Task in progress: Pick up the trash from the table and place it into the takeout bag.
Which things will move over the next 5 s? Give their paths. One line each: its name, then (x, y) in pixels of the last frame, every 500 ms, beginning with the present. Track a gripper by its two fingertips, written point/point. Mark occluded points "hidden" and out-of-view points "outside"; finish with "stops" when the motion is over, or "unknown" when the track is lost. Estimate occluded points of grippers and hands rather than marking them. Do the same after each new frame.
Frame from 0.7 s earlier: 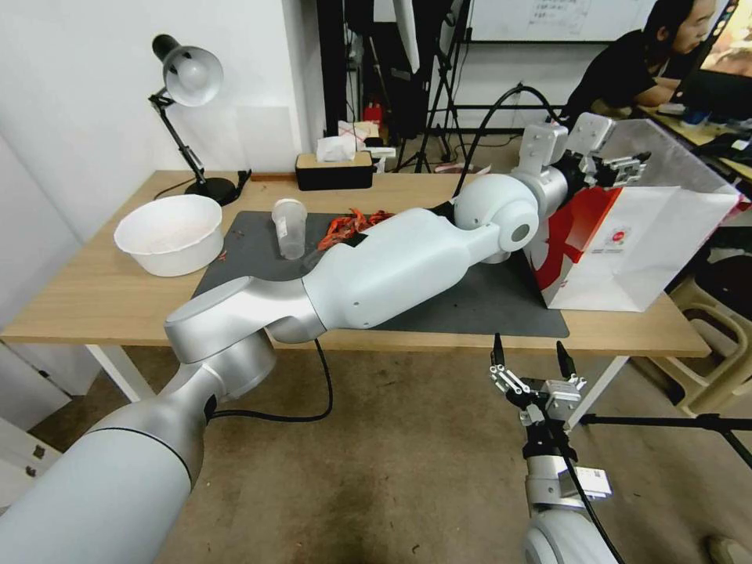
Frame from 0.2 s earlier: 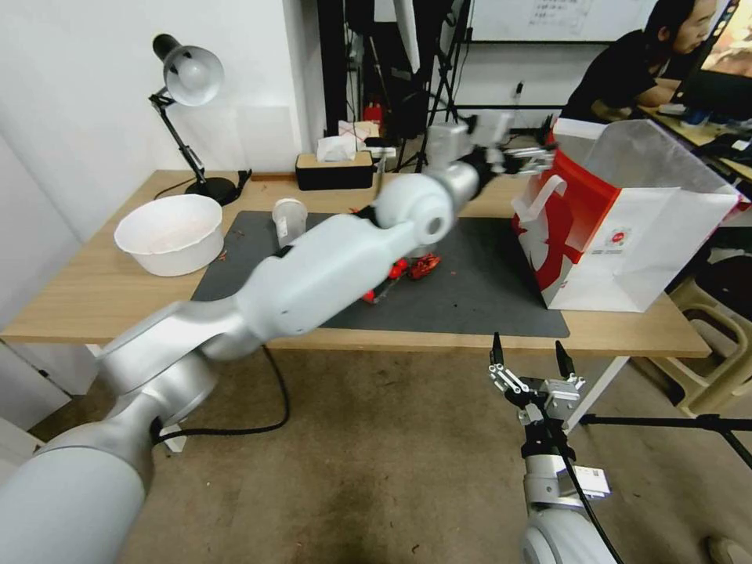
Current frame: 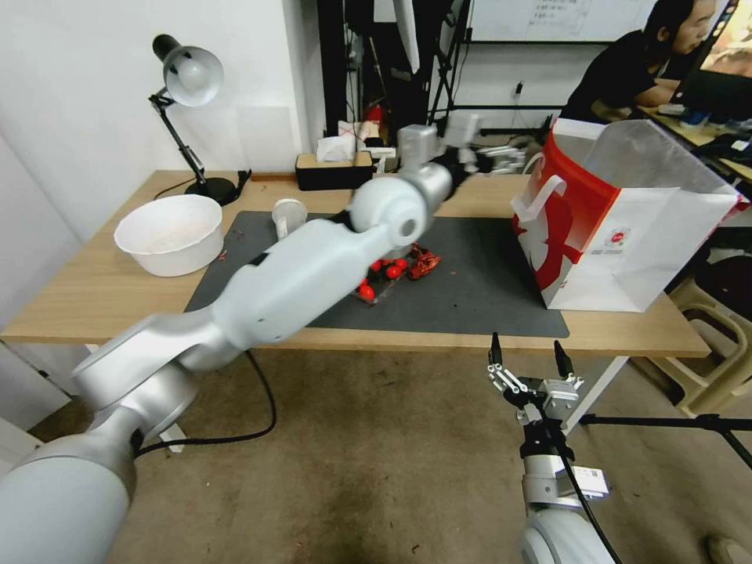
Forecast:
robot's left gripper: (460, 137)/(514, 142) (370, 173)/(416, 176) (293, 202)/(340, 205) (229, 264)/(281, 269) (197, 312)/(252, 314) (193, 331)/(249, 333) (205, 313)/(260, 317) (239, 248)/(289, 253) (256, 231)/(299, 229) (264, 235)/(304, 232) (271, 236)/(310, 233)

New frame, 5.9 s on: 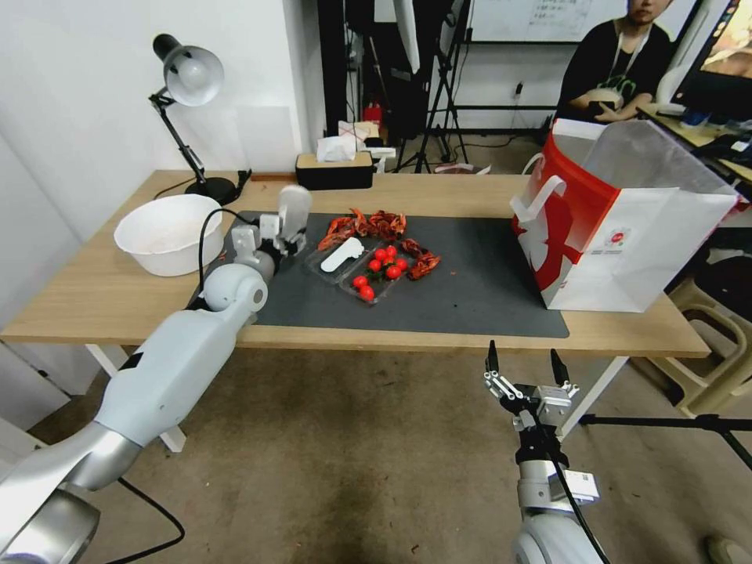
clear plastic cup with lid: (294, 215) (375, 138) (504, 93) (598, 99) (643, 127) (638, 143) hidden hidden hidden hidden hidden
robot's left gripper: (287, 224)/(307, 224) (371, 145)/(393, 150) (506, 108)/(534, 118) (595, 118)/(626, 130) (611, 148)/(642, 161) (589, 142)/(646, 166) (582, 138)/(643, 162) (478, 138)/(529, 150) (344, 187)/(387, 193) (257, 238)/(303, 244) (211, 298)/(262, 300)
robot's right gripper: (554, 349)/(495, 341) (558, 350)/(498, 341) (563, 350)/(503, 340) (568, 350)/(508, 339) (571, 350)/(511, 338) (570, 350)/(510, 339) (570, 350)/(510, 338) (567, 349)/(507, 338) (564, 349)/(504, 338) (556, 350)/(496, 340) (554, 351)/(494, 342)

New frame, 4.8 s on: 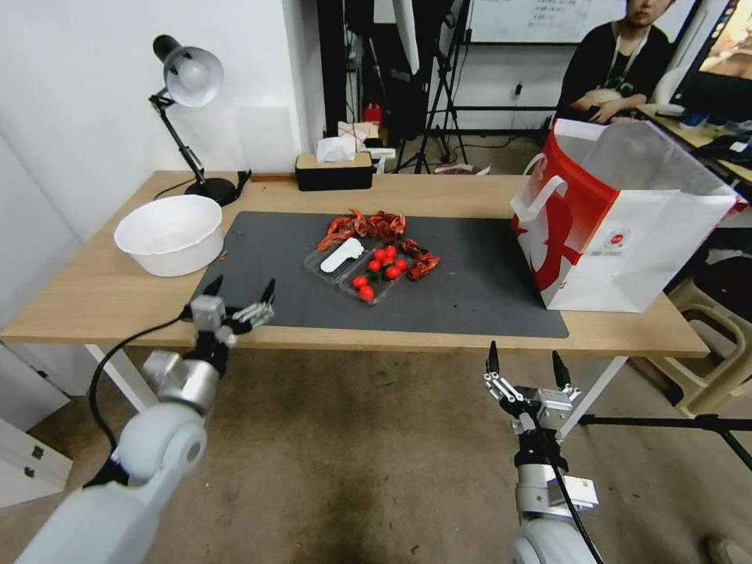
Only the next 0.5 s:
robot's left gripper: (224, 277)/(274, 280) (202, 320)/(254, 320)

